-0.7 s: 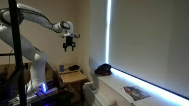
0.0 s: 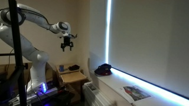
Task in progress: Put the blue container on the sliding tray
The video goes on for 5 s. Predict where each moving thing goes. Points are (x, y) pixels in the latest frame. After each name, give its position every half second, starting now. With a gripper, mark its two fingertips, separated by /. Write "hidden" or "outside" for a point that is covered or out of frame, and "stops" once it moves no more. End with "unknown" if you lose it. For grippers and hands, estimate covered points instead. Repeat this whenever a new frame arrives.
gripper: (71, 51)/(64, 52) (68, 56)/(61, 56) (62, 58)/(56, 58) (62, 58)/(55, 59) (62, 64)/(57, 64) (63, 64)/(58, 64) (64, 65)/(58, 65) (64, 66)/(59, 67) (65, 67)/(60, 68) (65, 67)/(61, 67) (67, 65)/(63, 65)

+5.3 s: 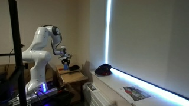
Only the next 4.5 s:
blue container: (66, 67) (71, 73) (76, 72) (71, 70) (70, 71) (69, 74) (69, 76) stops
gripper: (68, 66)/(65, 66) (73, 72)/(70, 71) (78, 71)/(76, 69) (72, 68)/(69, 67) (69, 71)/(66, 70) (67, 75)/(65, 74) (70, 75)/(67, 74) (71, 75)/(68, 73) (71, 71)/(68, 70) (72, 63)/(69, 63)

